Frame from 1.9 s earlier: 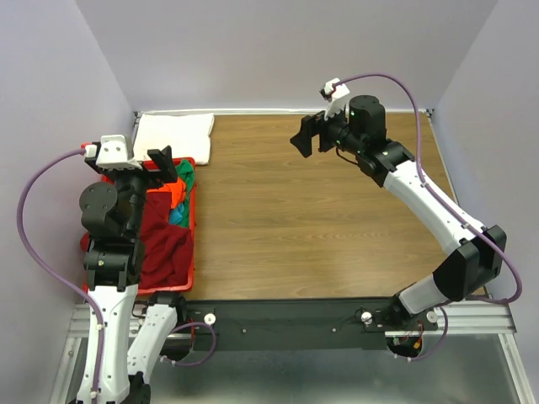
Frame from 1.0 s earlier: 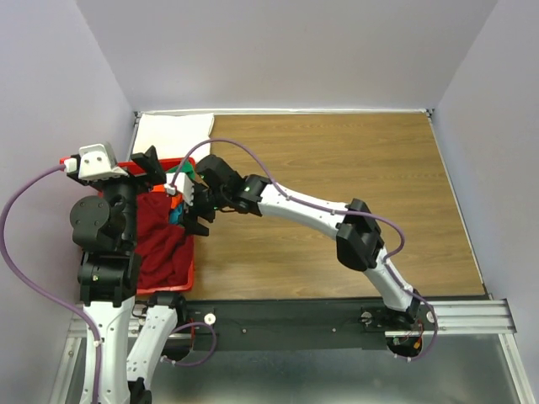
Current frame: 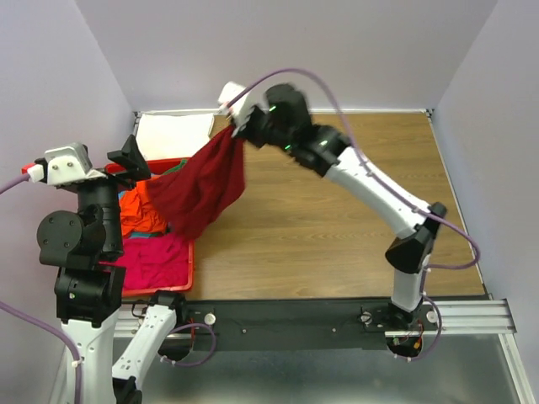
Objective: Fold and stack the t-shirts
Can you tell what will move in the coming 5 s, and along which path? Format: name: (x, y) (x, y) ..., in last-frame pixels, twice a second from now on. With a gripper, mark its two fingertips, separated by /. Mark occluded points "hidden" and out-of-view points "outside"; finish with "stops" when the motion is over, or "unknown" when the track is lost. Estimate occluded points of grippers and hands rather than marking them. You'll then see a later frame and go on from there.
dark red t-shirt: (200, 184) (408, 137) (330, 186) (322, 189) (326, 192) (329, 193) stops
robot's left gripper: (87, 142)/(131, 133) (166, 127)/(201, 137) (215, 154)/(237, 167) (216, 153)/(238, 168) (214, 161)/(237, 174) (195, 164)/(223, 172) (191, 164)/(220, 171) (203, 167)/(228, 176) (217, 172)/(239, 181) (262, 167)/(280, 173) (292, 179)/(306, 188)
robot's right gripper: (236, 125)/(236, 125) (358, 156)/(358, 156) (351, 119)/(351, 119) (343, 154)/(343, 154) (346, 183)/(366, 166) (354, 200)/(371, 183) (353, 201)/(370, 184) (354, 203)/(371, 186) (356, 201)/(372, 186) (355, 178)/(372, 167) (359, 197)/(374, 183)

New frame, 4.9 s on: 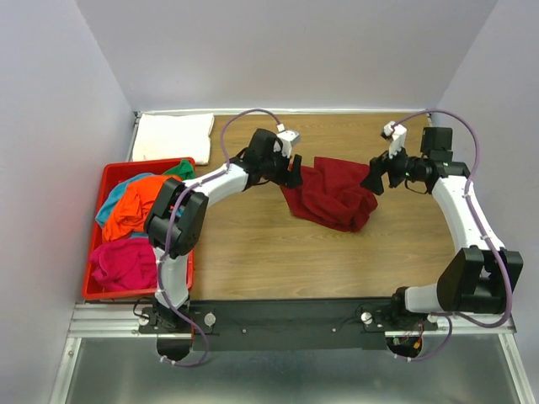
dark red t-shirt: (331, 193) (331, 193) (331, 193) (332, 193) (333, 187) (346, 180) (373, 178) (350, 191) (318, 207) (308, 212) (308, 212)
robot's left gripper: (287, 174)/(302, 182) (299, 195)/(311, 205) (306, 191)/(315, 201) (313, 196)/(314, 196) (310, 183)/(310, 183) (311, 136)/(311, 136) (372, 147)/(372, 147) (331, 166)/(331, 166) (245, 190)/(259, 193) (227, 162)/(245, 169) (198, 175)/(222, 181)
robot's right gripper: (361, 183)/(378, 169) (360, 207)/(372, 194) (368, 204)/(382, 188) (368, 218)/(373, 211) (378, 192)/(378, 192) (396, 148)/(396, 148) (427, 115)/(427, 115) (396, 110)/(396, 110) (319, 168)/(332, 155) (342, 248)/(344, 232) (345, 257)/(346, 246)

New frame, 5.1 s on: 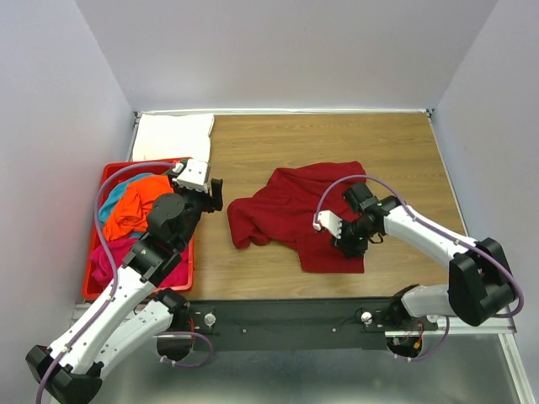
dark red t-shirt: (308, 212) (308, 212) (308, 212) (308, 212) (308, 212) (303, 203) (302, 198) stops
robot's left gripper: (197, 173)/(221, 179) (199, 171)/(223, 178) (199, 171)/(224, 178) (202, 171)/(226, 178) (202, 171)/(226, 179) (204, 171)/(227, 179) (208, 172)/(231, 182) (266, 198)/(280, 209) (273, 202)/(287, 212) (268, 207)/(275, 212) (270, 201)/(270, 201)
robot's right gripper: (346, 256)/(346, 250) (343, 233)/(343, 233) (329, 224)/(329, 212) (327, 276)/(323, 261) (320, 265)/(319, 261) (321, 197)/(321, 197) (328, 130)/(343, 114) (352, 184)/(366, 175) (356, 195)/(367, 191) (360, 192)/(360, 192) (361, 188)/(361, 188)

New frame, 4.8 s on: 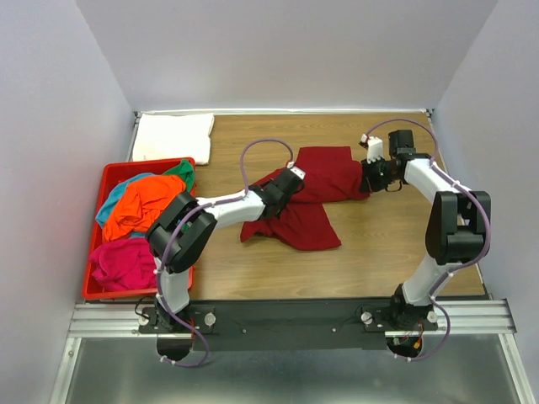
dark red t-shirt: (306, 197) (305, 197) (305, 197) (305, 200) (307, 201) (316, 179) (308, 144) (312, 150) (322, 133) (333, 106) (326, 138)
robot's left gripper: (270, 205)/(270, 205) (272, 194)/(272, 194) (268, 188)/(268, 188) (262, 179)/(262, 179) (265, 174)/(265, 174) (260, 149)/(260, 149) (217, 85)/(217, 85) (178, 83)/(178, 83) (235, 93)/(235, 93) (203, 52)/(203, 52) (179, 72)/(179, 72)
robot's right gripper: (360, 190)/(360, 190) (362, 186)/(362, 186) (364, 184)/(364, 184) (368, 179)/(368, 179) (372, 169)/(372, 169) (388, 128)/(388, 128) (432, 73)/(432, 73) (484, 65)/(484, 65) (429, 80)/(429, 80) (447, 62)/(447, 62) (477, 60)/(477, 60)

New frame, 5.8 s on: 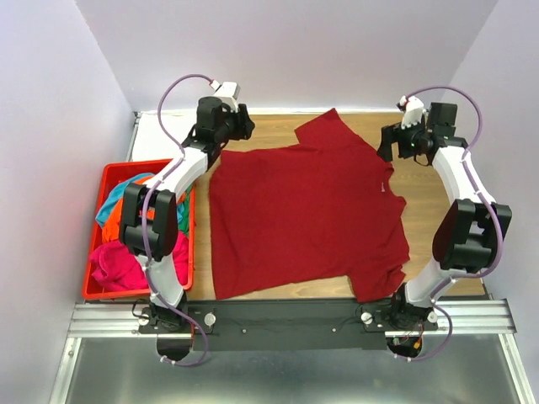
dark red t-shirt: (309, 213) (308, 211) (308, 210) (310, 211) (334, 214) (334, 214) (334, 214) (338, 216) stops
robot's left gripper: (241, 122)/(254, 124) (232, 149)/(246, 153) (209, 151)/(231, 158) (197, 162)/(222, 168) (199, 163)/(223, 169) (222, 153)/(241, 155) (232, 169)/(244, 169) (255, 169)/(256, 169) (258, 169)/(273, 177) (255, 177)/(265, 181) (263, 183)/(270, 188)
robot's right gripper: (378, 152)/(400, 144) (373, 176)/(394, 169) (373, 198)/(385, 193) (384, 206)/(387, 205) (411, 220)/(418, 218) (396, 184)/(406, 180) (371, 188)/(380, 184) (369, 194)/(377, 191) stops

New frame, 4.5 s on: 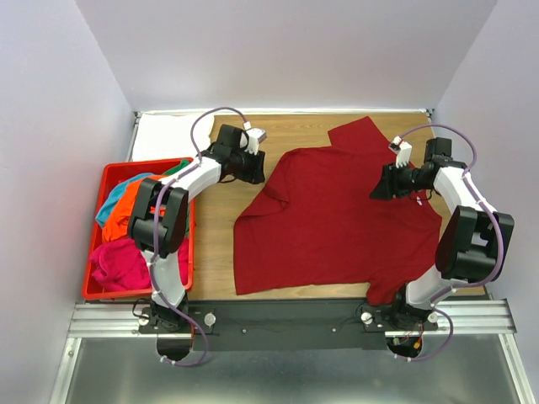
robot's left gripper: (255, 175)/(265, 179) (263, 183)/(270, 187) (265, 188)/(270, 191) (268, 189)/(268, 189) (240, 151)/(240, 151) (232, 150)/(232, 150) (232, 154)/(232, 154) (230, 157)/(230, 157) (227, 175)/(227, 175) stops
robot's right gripper: (370, 196)/(378, 193) (370, 196)/(378, 193) (370, 196)/(378, 193) (370, 196)/(378, 193) (370, 196)/(378, 193) (377, 169)/(386, 167) (378, 139)/(388, 139) (384, 149)/(384, 149) (389, 179)/(394, 178) (381, 147)/(389, 147) (357, 136)/(367, 135)

